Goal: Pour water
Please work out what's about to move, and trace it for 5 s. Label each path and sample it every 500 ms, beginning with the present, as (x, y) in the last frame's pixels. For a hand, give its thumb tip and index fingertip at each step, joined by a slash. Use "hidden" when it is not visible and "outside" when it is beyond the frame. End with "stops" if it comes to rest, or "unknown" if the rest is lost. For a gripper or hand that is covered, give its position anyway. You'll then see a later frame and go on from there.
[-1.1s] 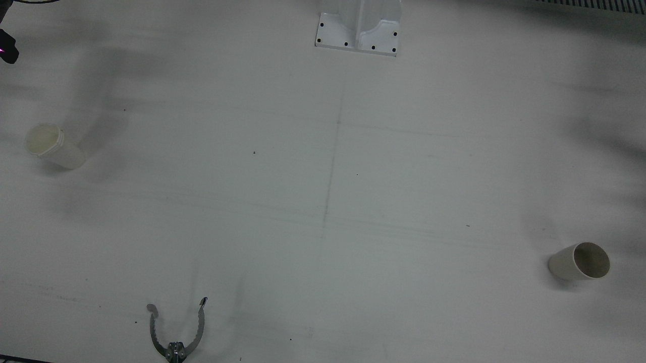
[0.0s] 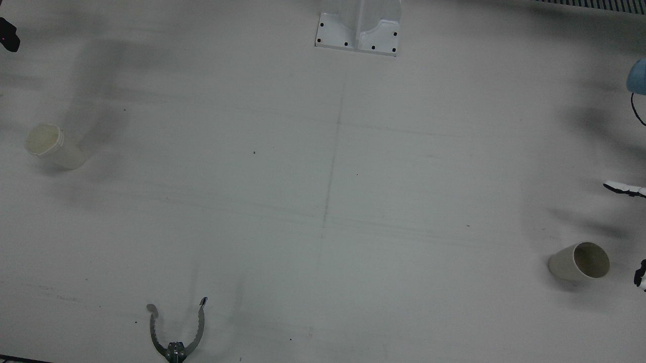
grey-beige cup: (578, 262) (578, 262) (578, 261) (577, 259) (577, 256) (577, 253) (577, 249) (573, 241) (568, 232) stops
right robot hand: (605, 184)/(641, 288) (595, 194)/(623, 296) (579, 203)/(601, 298) (560, 212)/(577, 299) (554, 222)/(569, 288) (549, 232)/(562, 275) (544, 242)/(556, 262) (539, 234)/(550, 255) (534, 227)/(544, 247) stops

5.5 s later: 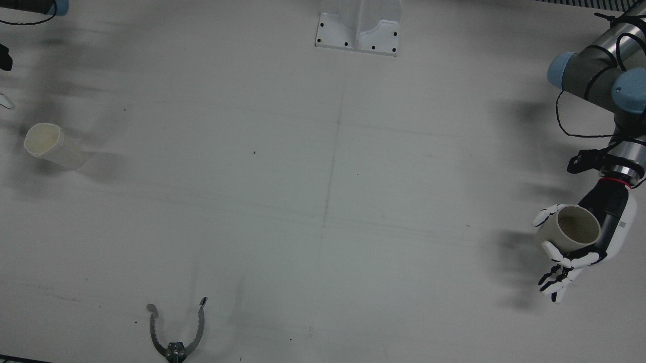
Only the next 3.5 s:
grey-beige cup: (569, 229) (571, 229) (572, 230) (572, 230) (572, 230) (544, 224) (482, 210) (421, 197)
translucent whitish cup: (55, 146) (55, 146) (55, 146) (54, 145) (53, 144) (44, 138) (27, 126) (10, 114)
left robot hand: (13, 107)/(0, 156) (37, 119)/(12, 166) (61, 131)/(24, 175) (72, 135)/(38, 176) (74, 132)/(52, 171) (68, 127)/(51, 163) (50, 118)/(30, 152) (33, 110)/(9, 141)
right robot hand: (534, 225)/(544, 244) (536, 225)/(546, 244) (537, 225)/(547, 245) (538, 225)/(548, 245) (537, 225)/(547, 244) (515, 216)/(519, 237) (466, 197)/(458, 221) (417, 178)/(396, 206)

